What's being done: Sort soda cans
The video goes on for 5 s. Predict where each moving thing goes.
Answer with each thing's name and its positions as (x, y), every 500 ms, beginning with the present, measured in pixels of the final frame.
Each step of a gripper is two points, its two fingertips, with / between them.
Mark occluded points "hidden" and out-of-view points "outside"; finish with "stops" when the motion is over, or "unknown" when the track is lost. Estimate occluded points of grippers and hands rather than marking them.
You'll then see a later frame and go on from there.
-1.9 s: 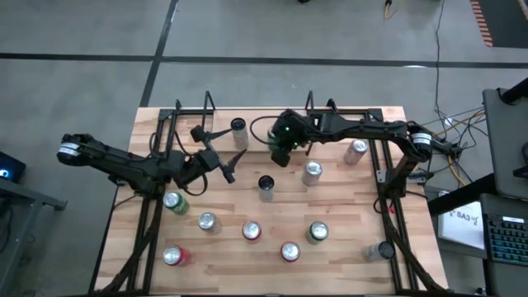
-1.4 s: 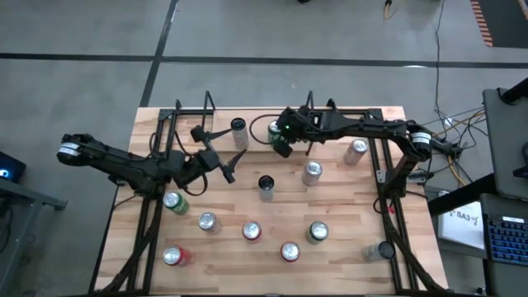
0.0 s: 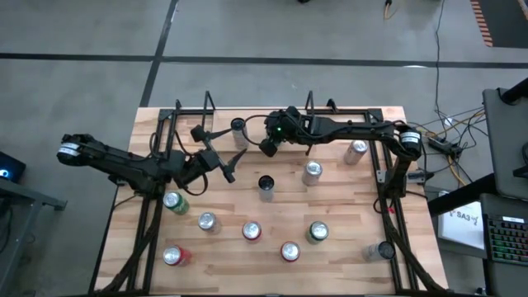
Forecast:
robot's left gripper: (234, 129)/(246, 148) (234, 129)/(246, 148) (234, 129)/(246, 148) (234, 129)/(246, 147) (234, 128)/(246, 147) (234, 128)/(246, 147) (234, 128)/(246, 147) (234, 128)/(246, 146) (240, 134)/(246, 145) (243, 155)/(243, 155) (234, 148)/(234, 148)
robot's right gripper: (268, 129)/(268, 129) (272, 123)/(272, 123) (277, 127)/(277, 127) (275, 134)/(275, 134) (278, 138)/(278, 138) (275, 134)/(275, 134) (267, 128)/(267, 127) (269, 125)/(269, 125) (283, 128)/(283, 128) (280, 127)/(280, 127) (276, 126)/(276, 126)

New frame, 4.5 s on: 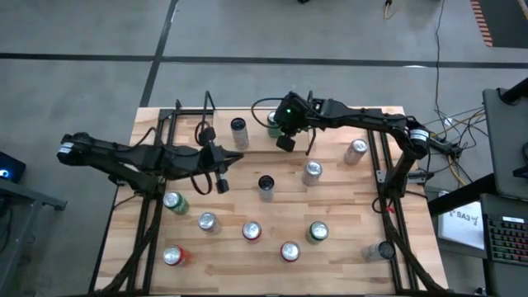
green soda can: (274, 125) (274, 125) (274, 124) (273, 123) (273, 121) (273, 121) (272, 120) (272, 118) (272, 115) stops
robot's left gripper: (243, 155)/(243, 155) (234, 148)/(234, 148) (237, 143)/(237, 143) (247, 147)/(247, 147) (257, 155)/(257, 155) (262, 157)/(262, 157) stops
robot's right gripper: (280, 127)/(280, 127) (276, 126)/(276, 126) (276, 119)/(276, 119) (277, 121)/(277, 121) (277, 121)/(277, 121) (275, 120)/(275, 120) (273, 116)/(273, 116) (276, 119)/(276, 119) (274, 113)/(274, 113) (275, 109)/(275, 109) (275, 107)/(275, 107)

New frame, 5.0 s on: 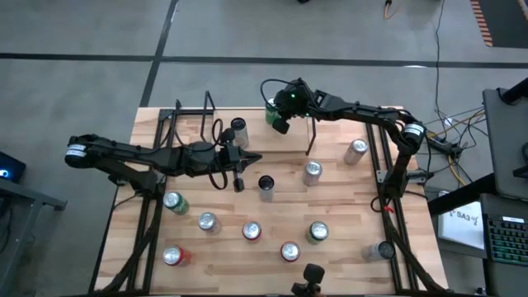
robot's left gripper: (262, 156)/(262, 156) (262, 156)/(262, 156) (262, 156)/(262, 156) (262, 159)/(262, 159) (263, 178)/(263, 178) (271, 191)/(271, 191) stops
robot's right gripper: (275, 107)/(275, 107) (275, 110)/(275, 110) (275, 111)/(275, 111) (278, 124)/(278, 124) (297, 148)/(297, 148) (321, 190)/(321, 190) (337, 210)/(337, 210) (322, 188)/(322, 188) (317, 175)/(317, 175) (309, 173)/(309, 173) (311, 171)/(311, 170)

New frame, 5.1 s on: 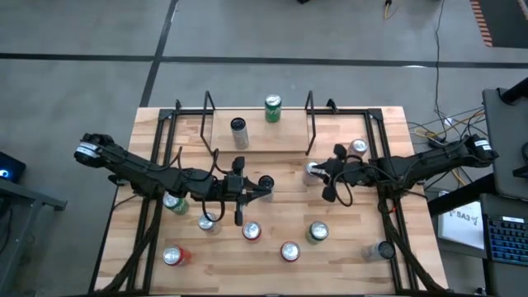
robot's right gripper: (310, 172)/(312, 168) (309, 177)/(313, 160) (309, 176)/(315, 159) (312, 175)/(318, 159) (313, 176)/(320, 160) (315, 178)/(322, 163) (315, 180)/(321, 166) (311, 181)/(317, 166) (305, 177)/(313, 163) stops

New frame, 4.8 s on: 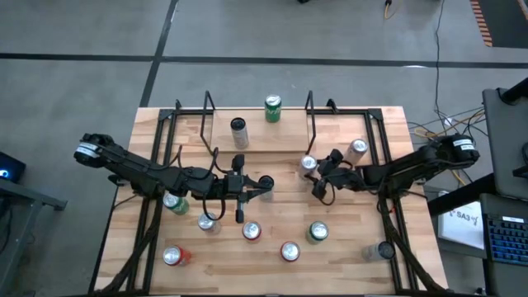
silver soda can: (307, 168) (302, 163) (295, 155) (287, 145) (283, 135) (285, 135) stops
robot's left gripper: (271, 189)/(271, 189) (271, 186)/(271, 186) (269, 180)/(269, 180) (261, 175)/(261, 175) (246, 171)/(246, 171) (236, 167)/(236, 167) stops
robot's right gripper: (305, 174)/(311, 162) (301, 169)/(307, 157) (289, 159)/(296, 147) (282, 146)/(292, 137) (279, 140)/(291, 132) (281, 140)/(293, 134) (283, 137)/(296, 132) (283, 138)/(296, 133) (282, 139)/(297, 132) (282, 136)/(297, 129) (274, 132)/(286, 123)

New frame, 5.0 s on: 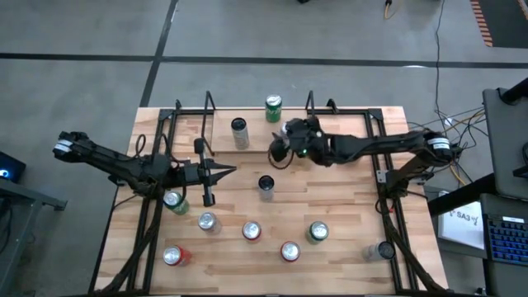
robot's right gripper: (274, 132)/(286, 123) (288, 122)/(293, 118) (291, 128)/(291, 127) (293, 128)/(293, 128) (295, 129)/(295, 129) (295, 128)/(295, 127) (294, 131)/(294, 131) (291, 128)/(291, 127) (289, 125)/(289, 124) (294, 125)/(294, 125) (292, 129)/(292, 128)

